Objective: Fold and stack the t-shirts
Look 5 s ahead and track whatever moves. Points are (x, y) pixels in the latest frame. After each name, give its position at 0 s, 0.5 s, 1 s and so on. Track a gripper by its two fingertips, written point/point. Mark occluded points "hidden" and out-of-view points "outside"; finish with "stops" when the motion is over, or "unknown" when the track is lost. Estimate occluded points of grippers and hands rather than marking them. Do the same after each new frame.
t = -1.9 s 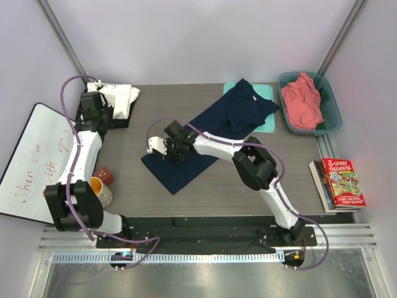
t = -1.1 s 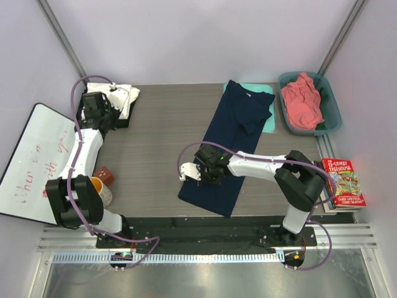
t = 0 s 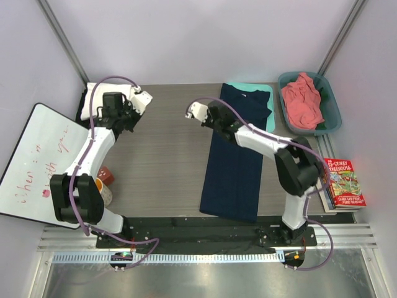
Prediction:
navy blue t-shirt: (236, 152) (236, 152) (232, 152) (224, 153) (220, 153) (220, 153) (220, 153) (220, 153) (218, 153) (214, 153) (210, 153)
robot's left gripper: (136, 120)/(136, 120) (141, 125)/(141, 125) (139, 127)/(142, 130) (133, 124)/(148, 138) (134, 126)/(149, 140) (160, 139)/(163, 161) (189, 167)/(180, 187) (204, 165)/(200, 184) (218, 159)/(218, 180) (214, 159)/(212, 180) (202, 156)/(199, 176)
robot's right gripper: (217, 117)/(217, 117) (226, 104)/(226, 104) (215, 103)/(215, 103) (188, 110)/(188, 110) (199, 100)/(201, 97) (217, 106)/(224, 90) (261, 169)/(258, 152) (262, 170)/(260, 155) (270, 162)/(273, 147) (280, 151)/(286, 136) (276, 151)/(283, 137)

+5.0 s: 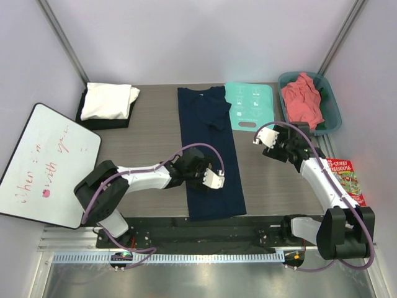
navy blue t-shirt: (210, 153) (208, 150) (208, 150) (208, 150) (208, 150) (208, 150) (208, 150) (208, 150) (208, 149) (208, 145) (207, 137)
robot's left gripper: (204, 158)/(200, 178) (195, 146)/(195, 167) (186, 190)/(176, 208) (195, 191)/(184, 209) (194, 198)/(181, 215) (199, 197)/(186, 214) (200, 197)/(188, 214) (196, 203)/(189, 212) (191, 207)/(191, 207) (189, 197)/(189, 197) (189, 173)/(189, 173)
robot's right gripper: (277, 151)/(284, 136) (268, 174)/(267, 157) (258, 195)/(249, 180) (250, 205)/(240, 192) (240, 205)/(231, 193) (240, 208)/(231, 197) (242, 213)/(233, 201) (237, 210)/(231, 203) (236, 205)/(236, 205) (233, 195)/(233, 195) (230, 174)/(230, 174)

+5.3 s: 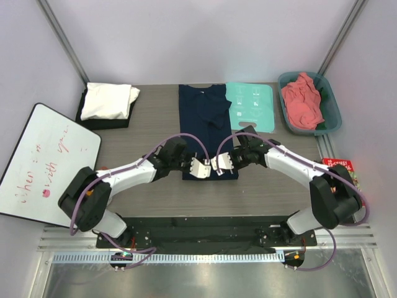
navy blue t-shirt: (207, 133) (208, 129) (208, 125) (207, 124) (207, 121) (206, 121) (206, 121) (206, 121) (206, 121) (212, 124) (220, 142)
robot's left gripper: (191, 158)/(191, 158) (192, 150)/(192, 150) (192, 137)/(192, 137) (191, 131)/(191, 131) (187, 116)/(191, 134) (185, 108)/(191, 127) (191, 152)/(186, 171) (199, 150)/(195, 169) (197, 157)/(195, 165) (196, 162)/(196, 162) (190, 157)/(190, 157)
robot's right gripper: (229, 162)/(229, 162) (227, 145)/(227, 145) (224, 133)/(224, 133) (224, 128)/(224, 128) (223, 125)/(224, 113) (228, 113)/(233, 100) (240, 156)/(238, 141) (238, 169)/(234, 154) (232, 155)/(231, 147) (233, 156)/(233, 156) (240, 164)/(240, 164)

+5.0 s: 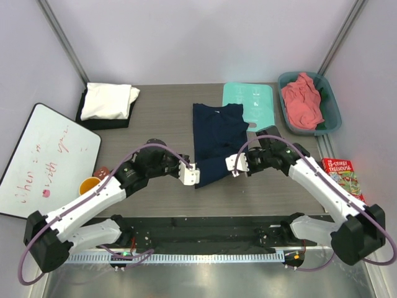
navy blue t-shirt: (220, 142) (219, 149) (219, 152) (219, 152) (219, 152) (218, 149) (217, 155) (216, 162) stops
robot's left gripper: (189, 158)/(189, 158) (197, 169)/(193, 187) (198, 192)/(194, 205) (205, 194)/(201, 207) (203, 196)/(203, 196) (200, 178)/(200, 178) (199, 176)/(199, 176) (197, 173)/(197, 173) (196, 155)/(196, 155) (197, 142)/(197, 142) (196, 121)/(197, 140)
robot's right gripper: (240, 165)/(240, 165) (241, 180)/(241, 180) (238, 178)/(238, 178) (237, 175)/(237, 175) (237, 174)/(237, 174) (240, 175)/(240, 175) (238, 171)/(238, 171) (241, 175)/(241, 175) (238, 153)/(238, 153) (236, 145)/(236, 145) (241, 130)/(242, 121)

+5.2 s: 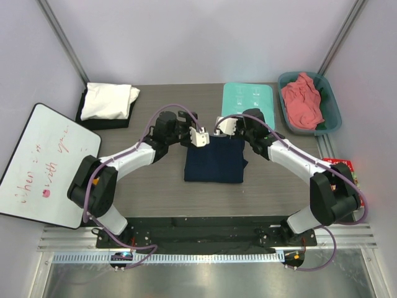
robot's left gripper: (195, 114)/(197, 133) (193, 141)/(193, 141) (196, 148)/(196, 148) (194, 132)/(194, 136) (170, 109)/(180, 127) (174, 145)/(182, 156) (182, 152)/(189, 156) (189, 153)/(197, 152) (192, 153)/(200, 152) stops
robot's right gripper: (241, 127)/(243, 121) (225, 147)/(225, 147) (231, 144)/(231, 144) (236, 140)/(236, 140) (223, 140)/(227, 125) (223, 155)/(224, 139) (216, 168)/(214, 152) (211, 170)/(207, 155) (236, 151)/(239, 139) (245, 154)/(249, 142) (247, 158)/(252, 148)

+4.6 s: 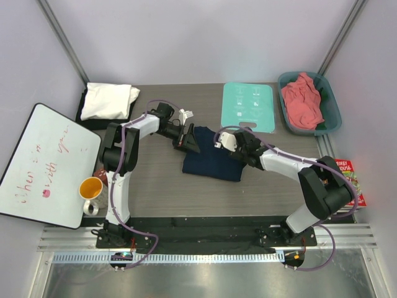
navy blue t-shirt: (215, 155) (216, 155) (217, 155) (214, 151) (201, 141) (180, 129) (166, 117) (146, 105) (125, 95) (120, 90) (113, 88)
robot's left gripper: (192, 153)/(200, 152) (194, 153)/(201, 151) (199, 155)/(206, 152) (203, 158)/(203, 158) (185, 135)/(185, 135) (164, 122)/(164, 122) (151, 108)/(151, 108) (133, 98)/(133, 98) (114, 85)/(114, 85) (106, 79)/(106, 79) (100, 81)/(100, 81)
robot's right gripper: (248, 153)/(252, 142) (247, 157)/(251, 148) (241, 153)/(246, 143) (240, 153)/(244, 144) (241, 155)/(245, 145) (240, 146)/(243, 136) (240, 145)/(243, 136) stops

